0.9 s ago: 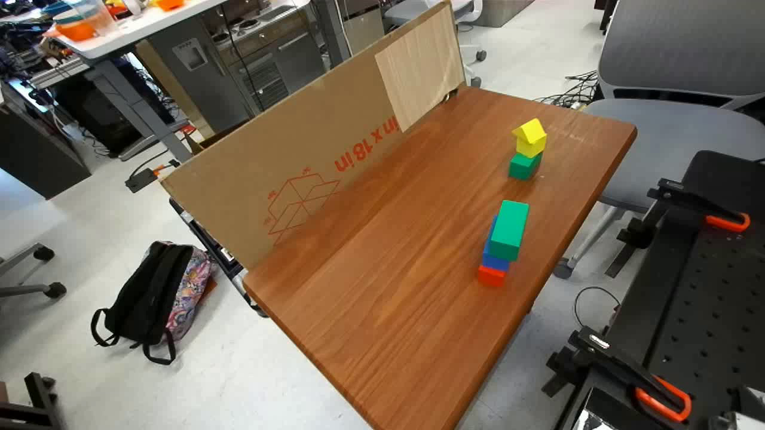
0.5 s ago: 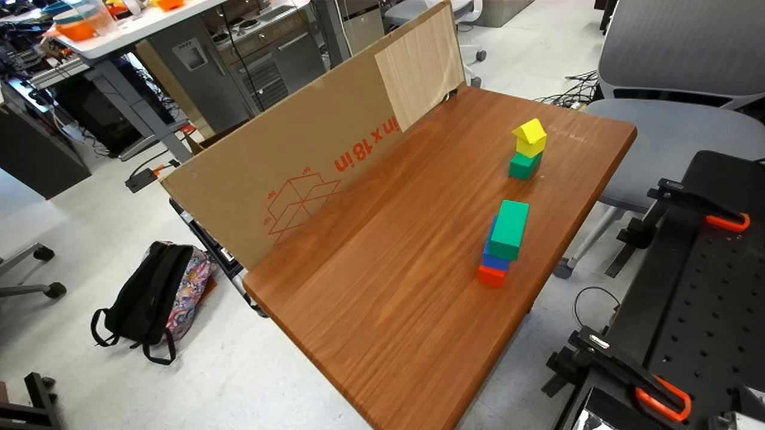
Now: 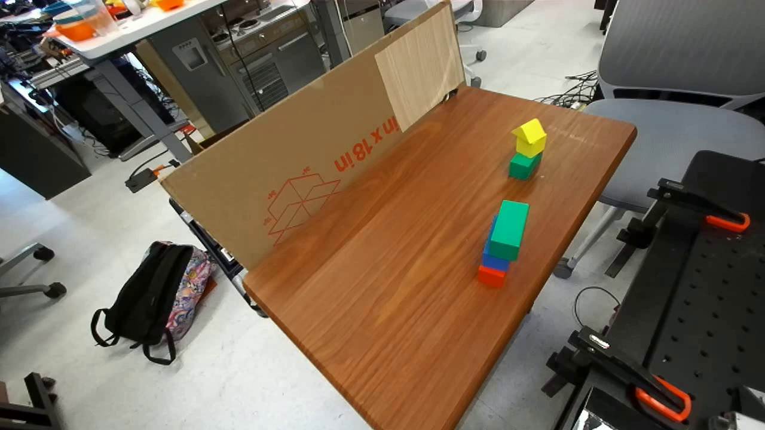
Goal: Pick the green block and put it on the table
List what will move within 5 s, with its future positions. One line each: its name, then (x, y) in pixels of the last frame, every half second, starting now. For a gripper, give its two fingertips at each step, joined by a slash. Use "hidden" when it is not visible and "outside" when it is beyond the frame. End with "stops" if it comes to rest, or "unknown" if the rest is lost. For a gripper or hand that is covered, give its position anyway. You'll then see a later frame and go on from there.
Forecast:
gripper: outside outside outside outside outside outside/(747, 46) (656, 100)/(630, 147) (593, 146)/(570, 200) (542, 174)/(521, 230) (522, 185)/(506, 244) (517, 196)/(502, 250)

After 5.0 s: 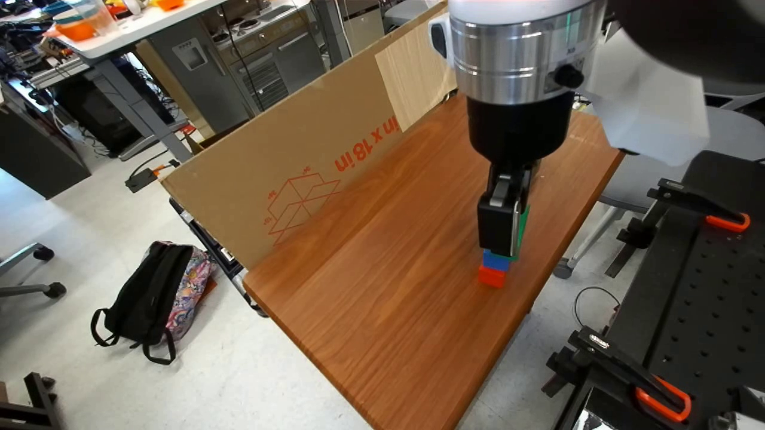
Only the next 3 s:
green arch block: (509, 231) (501, 219) (472, 177) (445, 167) (432, 194) (425, 198) (424, 198)
gripper: (517, 196)/(502, 250) (510, 203)/(497, 243) (479, 161)/(460, 197) (455, 151)/(432, 182) (444, 185)/(422, 213) (435, 183)/(410, 212) (427, 172)/(392, 208)

